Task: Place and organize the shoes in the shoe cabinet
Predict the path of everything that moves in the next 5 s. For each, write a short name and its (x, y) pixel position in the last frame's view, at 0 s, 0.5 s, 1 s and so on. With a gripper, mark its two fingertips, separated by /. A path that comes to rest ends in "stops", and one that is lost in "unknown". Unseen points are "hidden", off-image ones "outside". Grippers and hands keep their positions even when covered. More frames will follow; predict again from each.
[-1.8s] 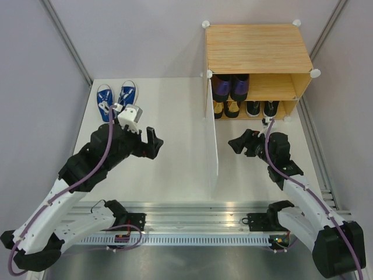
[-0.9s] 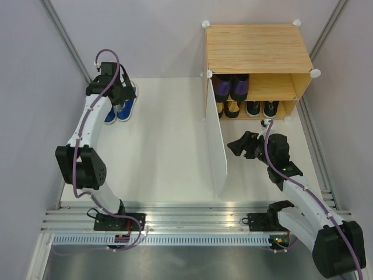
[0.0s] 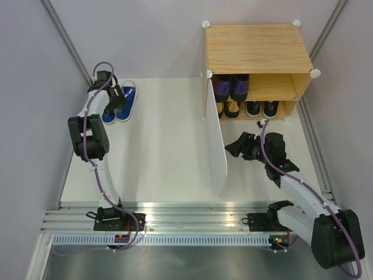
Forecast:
blue sneaker: (107, 104) (107, 104) (107, 104) (110, 104) (121, 109) (124, 114) (111, 94) (106, 84) (136, 80) (191, 100) (217, 120)
blue sneaker: (126, 101) (126, 101) (126, 101) (128, 101) (142, 106) (140, 105) (127, 77) (117, 61) (143, 56) (203, 76) (232, 102)
translucent white cabinet door: (216, 138) (216, 138) (216, 138) (216, 138) (216, 138) (216, 138) (207, 138) (182, 130) (174, 127) stops
robot's left gripper: (109, 114)/(124, 107) (110, 114)/(120, 110) (110, 114)/(119, 110) (117, 112)/(117, 112) (131, 116)/(131, 116) (133, 120)/(133, 120) (121, 96)/(121, 96) (114, 87)/(114, 87) (138, 73)/(138, 73) (204, 95)/(204, 95) (236, 156)/(236, 156)
robot's right gripper: (226, 147)/(237, 149) (226, 148)/(237, 149) (226, 148)/(237, 149) (226, 148)/(237, 149) (227, 148)/(239, 150) (228, 154)/(240, 156) (217, 159)/(228, 161) (195, 161)/(206, 160) (222, 143)/(237, 144) (280, 131)/(295, 140) (302, 135)/(318, 147)

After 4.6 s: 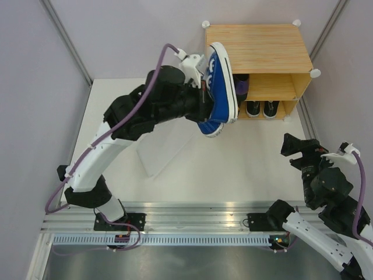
blue sneaker: (207, 107) (220, 125) (233, 142) (245, 160) (245, 158) (244, 156) (244, 156) (244, 155) (241, 153) (237, 151) (237, 156)
blue sneaker: (221, 83) (237, 108) (252, 133) (267, 158) (270, 160) stops
robot's left gripper: (218, 108)/(218, 108) (235, 168)/(235, 168) (244, 173)/(244, 173) (252, 157)/(266, 161) (238, 146)/(257, 156) (155, 110)/(181, 118) (140, 121)/(165, 129) (143, 123)/(168, 131) (151, 124)/(175, 134) stops
robot's right gripper: (286, 133)/(302, 143) (304, 135)/(320, 147) (296, 137)/(315, 148) (295, 137)/(315, 148) (293, 137)/(311, 149) (246, 150)/(266, 155) (235, 166)/(254, 170) (233, 164)/(251, 169) (234, 160)/(249, 165) (226, 157)/(239, 160) (230, 163)/(242, 165)

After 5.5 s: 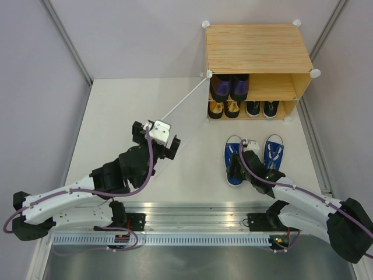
blue sneaker: (234, 161) (234, 162) (233, 163) (233, 162) (239, 158) (255, 143) (263, 108) (266, 93) (261, 87) stops
robot's right gripper: (227, 170)/(240, 171) (224, 167)/(242, 168) (223, 166)/(241, 166) (227, 165)/(236, 166) (233, 159)/(243, 160) (249, 147)/(259, 150) (257, 110)/(267, 114) (263, 93)/(273, 96) (259, 85)/(269, 87) (256, 84)/(271, 87) (256, 85)/(272, 89)

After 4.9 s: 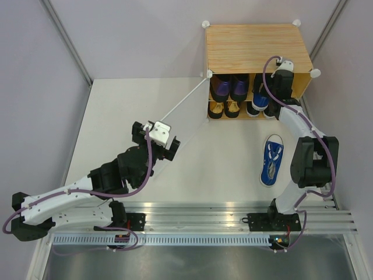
robot's right gripper: (256, 84)/(271, 88) (257, 89)/(273, 93) (258, 91)/(274, 93) (259, 86)/(276, 87) (261, 83)/(278, 84) (262, 96)/(279, 98) (255, 109)/(271, 111) (252, 111)/(268, 113) (254, 110)/(268, 112) (256, 106)/(270, 108) (256, 101)/(269, 103)

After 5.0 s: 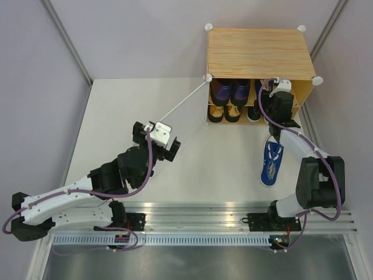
robot's right gripper: (256, 101)/(269, 103) (255, 99)/(269, 100) (257, 97)/(276, 100) (255, 101)/(272, 104) (258, 100)/(272, 103) (258, 98)/(271, 100) (256, 98)/(269, 99) (256, 94)/(269, 96) (255, 93)/(267, 95) (255, 91)/(267, 93) (252, 90)/(268, 92)

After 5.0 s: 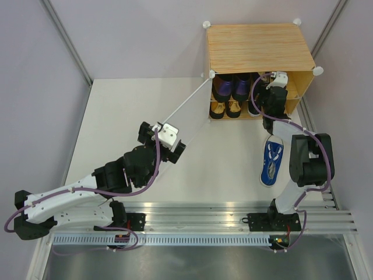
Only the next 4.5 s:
blue sneaker: (272, 160) (272, 160) (272, 160) (272, 160) (272, 160) (272, 160) (267, 155) (260, 149) (258, 147) (256, 147)
robot's right gripper: (252, 90)/(268, 92) (253, 91)/(267, 93) (251, 93)/(268, 95) (263, 102)/(281, 107) (268, 133)/(286, 143) (265, 148)/(283, 158) (263, 154)/(280, 162) (254, 144)/(270, 149) (250, 136)/(268, 141) (248, 147)/(266, 154)

